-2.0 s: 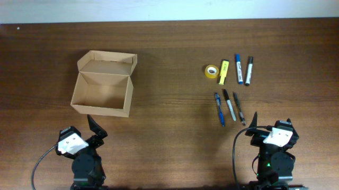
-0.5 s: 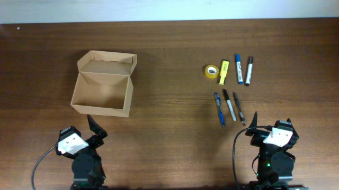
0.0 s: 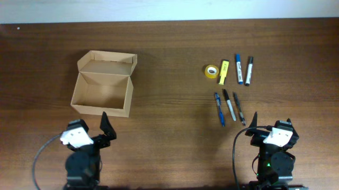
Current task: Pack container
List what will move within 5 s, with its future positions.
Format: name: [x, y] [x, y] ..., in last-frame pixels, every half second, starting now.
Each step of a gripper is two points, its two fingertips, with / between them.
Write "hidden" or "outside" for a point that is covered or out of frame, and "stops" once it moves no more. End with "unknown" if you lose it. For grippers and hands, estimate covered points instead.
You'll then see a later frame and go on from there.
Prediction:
open cardboard box: [104, 84] [104, 84] [104, 84] [106, 84] [108, 79] [149, 74] [157, 80] [158, 85] stops
robot's left gripper: [76, 121]/[104, 113] [74, 80]/[105, 72] [116, 82]/[138, 79] [131, 92]/[133, 93] [137, 84]/[137, 84] [181, 82]/[181, 82] [182, 90]/[186, 90] [174, 82]/[195, 82] [150, 52]/[179, 55] [42, 59]/[72, 51] [49, 102]/[76, 90]

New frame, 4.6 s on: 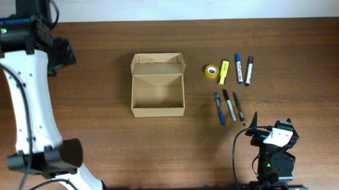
robot's left gripper: [36, 72]/[66, 63] [53, 104]/[79, 92] [59, 104]/[84, 92] stops
robot's right gripper: [257, 113]/[287, 119] [247, 115]/[276, 116] [245, 111]/[276, 108] [224, 60]/[249, 56] [198, 70]/[221, 65] [201, 66]/[213, 63] [200, 76]/[213, 73] [203, 66]/[215, 64] [201, 73]/[213, 71] [202, 75]/[212, 74] [209, 77]/[210, 77]

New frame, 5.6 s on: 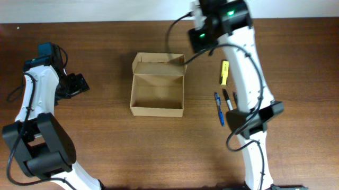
yellow highlighter: [225, 72] [225, 72] [225, 72] [225, 72] [225, 72] [225, 72] [225, 72] [225, 72] [226, 63] [199, 68] [160, 87]
robot's right gripper: [194, 47]/[194, 47] [158, 86]/[158, 85] [162, 107]/[162, 106] [160, 98]/[168, 87] [230, 39]/[243, 37] [223, 67]/[232, 67] [220, 67]/[230, 69] [224, 75]/[225, 75] [225, 73]/[226, 73] [194, 51]/[195, 50] [161, 94]/[161, 93]

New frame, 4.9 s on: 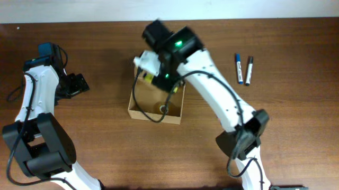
yellow highlighter: [161, 83] [156, 104] [150, 107] stops
blue-capped whiteboard marker: [239, 69] [239, 69] [239, 69] [239, 69] [239, 69] [239, 69] [238, 67] [232, 60] [193, 45] [150, 86] [157, 104]
robot's right gripper: [163, 87]/[164, 86] [158, 106]/[159, 105] [160, 106]/[164, 96] [198, 29]/[208, 25] [233, 55]/[241, 56] [235, 60]/[245, 61] [235, 70]/[239, 70] [232, 66]/[232, 66] [179, 49]/[179, 49] [152, 91]/[152, 91] [158, 108]/[159, 106]

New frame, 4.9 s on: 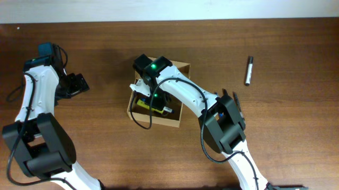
blue-capped whiteboard marker: [157, 105] [158, 102] [160, 99] [162, 97] [162, 97] [162, 97] [162, 97] [162, 97] [162, 97] hidden hidden
black-capped whiteboard marker: [249, 71] [249, 71] [249, 71] [249, 71] [249, 71] [249, 71] [247, 69] [217, 45] [157, 79] [154, 99] [156, 100]
robot's right gripper: [158, 107]/[158, 106] [158, 104]/[164, 93] [193, 62]/[207, 50] [229, 50]/[246, 48] [236, 75]/[248, 77] [244, 75]/[253, 77] [246, 79]/[246, 79] [213, 42]/[213, 42] [162, 88]/[162, 87] [166, 106]/[166, 106] [165, 98]/[170, 90]

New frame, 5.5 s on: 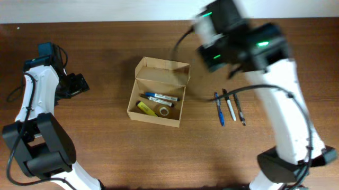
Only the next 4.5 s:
blue ballpoint pen: [219, 109] [219, 109] [219, 109] [211, 105] [182, 90] [157, 86] [157, 96] [158, 103] stops
robot's right gripper: [209, 54]/[222, 47] [222, 86]/[233, 85] [214, 109]/[224, 108] [220, 110]/[220, 110] [199, 50]/[199, 50] [155, 87]/[155, 87] [157, 102]/[158, 99] [159, 99]/[163, 92] [233, 44]/[251, 36] [232, 90]/[244, 89]

